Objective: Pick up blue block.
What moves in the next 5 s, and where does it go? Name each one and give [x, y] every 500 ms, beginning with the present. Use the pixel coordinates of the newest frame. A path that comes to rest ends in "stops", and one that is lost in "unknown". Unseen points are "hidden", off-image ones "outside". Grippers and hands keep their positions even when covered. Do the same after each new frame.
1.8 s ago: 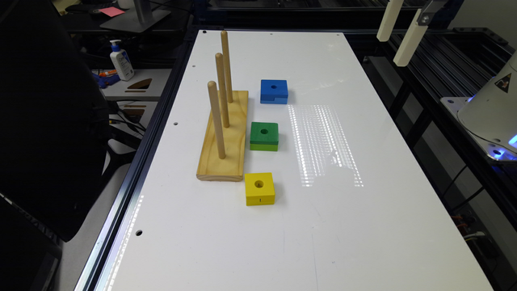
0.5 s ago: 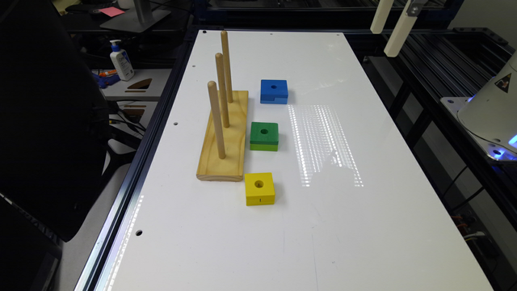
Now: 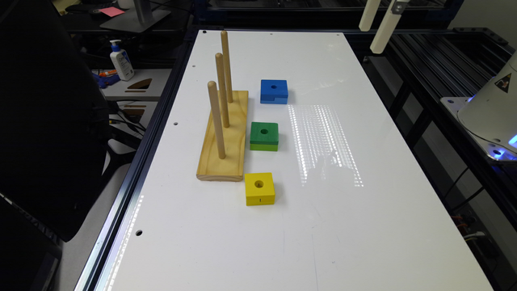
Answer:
gripper: [369, 47] [354, 42] [339, 36] [326, 33] [316, 28] [310, 26] [310, 24] [302, 45] [300, 56] [293, 57] [290, 62]

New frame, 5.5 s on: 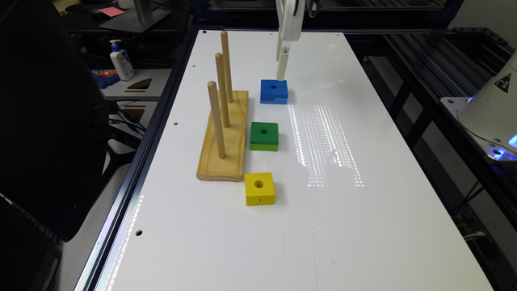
blue block: [274, 91] [274, 91] [274, 91] [274, 91] [274, 91] [274, 91] [274, 92] [274, 93] [274, 92] [274, 81] [276, 64]
gripper: [284, 74] [283, 75] [281, 85] [279, 92] [278, 94] [278, 101] [277, 100] [277, 100] [277, 100] [277, 89] [277, 74]

